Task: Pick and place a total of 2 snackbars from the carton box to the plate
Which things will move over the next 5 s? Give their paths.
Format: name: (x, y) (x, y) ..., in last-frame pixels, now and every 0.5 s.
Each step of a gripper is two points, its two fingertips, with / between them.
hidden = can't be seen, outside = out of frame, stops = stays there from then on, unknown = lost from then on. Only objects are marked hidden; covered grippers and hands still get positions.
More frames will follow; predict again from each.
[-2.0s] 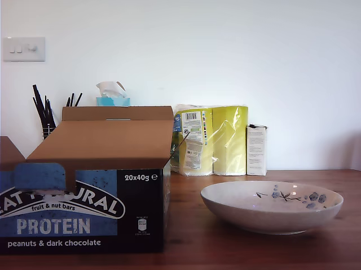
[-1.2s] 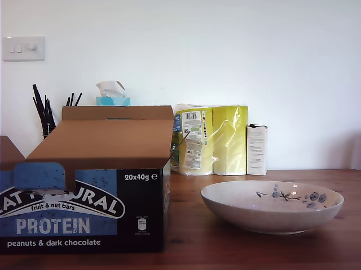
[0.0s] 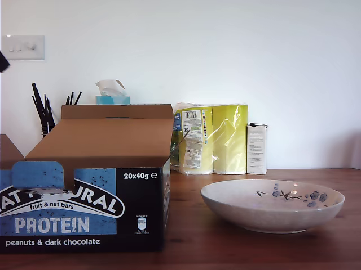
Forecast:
black robot gripper: (3, 71)/(9, 65) (41, 91)/(47, 85) (70, 86)/(76, 80) (98, 124)/(125, 112) (103, 173)/(134, 161) (101, 182)/(134, 172) (100, 190)/(134, 183) (94, 202)/(138, 195) (94, 208)/(136, 202) (103, 204)/(121, 201) (102, 169)/(121, 168)

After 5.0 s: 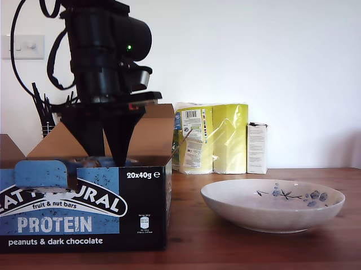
blue wrapped snack bar: (99, 167) (113, 87) (200, 49) (240, 85) (263, 137) (286, 188) (299, 167) (299, 182) (298, 187) stops
open blue and black carton box: (87, 179) (87, 179) (87, 179) (87, 179) (87, 179) (87, 179) (87, 179) (87, 179) (87, 179) (85, 179) (80, 179)
black robot gripper: (102, 169)/(121, 168) (113, 82)/(134, 85) (196, 46)/(217, 43) (234, 83)/(255, 81) (256, 134)/(278, 136) (279, 186)/(300, 192) (289, 160)/(309, 160) (285, 158)/(307, 159) (277, 146)/(291, 145) (244, 65)/(250, 62) (164, 111)/(170, 108)

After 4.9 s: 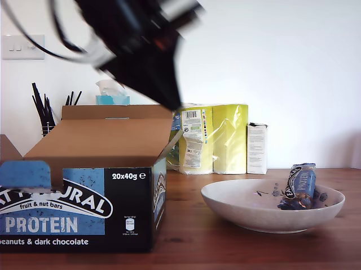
blue wrapped snack bar: hidden hidden hidden hidden hidden hidden hidden hidden (56, 137) (101, 97) (174, 43)
black robot gripper: (174, 110)/(180, 107) (123, 115)/(129, 112) (73, 120)/(79, 117) (33, 146)/(58, 145) (15, 183)/(56, 182) (7, 206)/(50, 206) (10, 215)/(48, 217) (27, 208)/(57, 209) (45, 159)/(71, 161) (90, 97)/(116, 97) (163, 49)/(189, 39)

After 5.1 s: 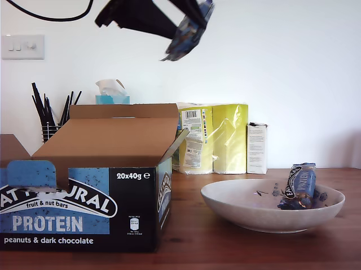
blue wrapped snack bar: (190, 32) (220, 73) (251, 114) (260, 154) (258, 170) (259, 186) (259, 197) stops
black robot gripper: (179, 39)/(205, 28) (210, 79)/(235, 72) (241, 119)/(265, 116) (250, 157)/(274, 158) (248, 171)/(272, 174) (248, 172)/(273, 174) (261, 149)/(278, 149) (274, 103)/(279, 100) (235, 45)/(240, 41) (160, 54)/(164, 51) outside

